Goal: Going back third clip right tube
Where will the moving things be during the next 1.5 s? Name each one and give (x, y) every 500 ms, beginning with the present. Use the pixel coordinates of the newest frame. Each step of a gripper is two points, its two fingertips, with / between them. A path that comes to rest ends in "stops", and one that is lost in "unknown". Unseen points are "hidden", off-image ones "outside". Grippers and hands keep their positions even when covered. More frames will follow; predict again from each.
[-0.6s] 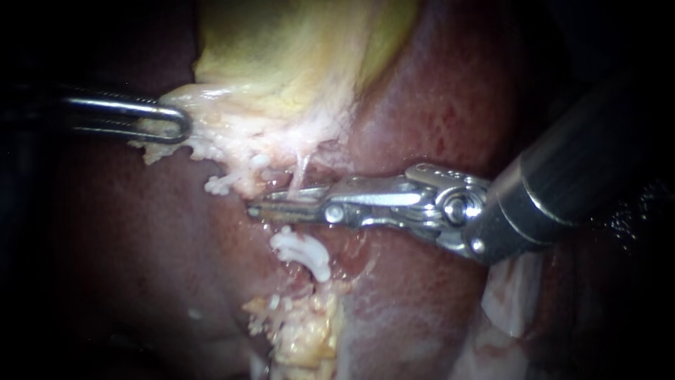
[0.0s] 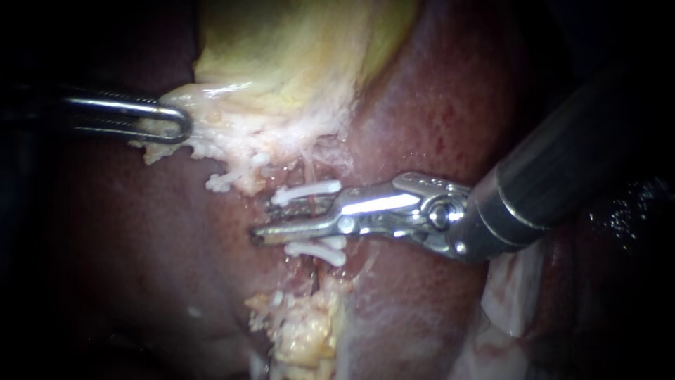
right gripper: (266, 208)/(252, 234) (311, 204)/(295, 246) (362, 191)/(356, 249) (403, 181)/(403, 245)

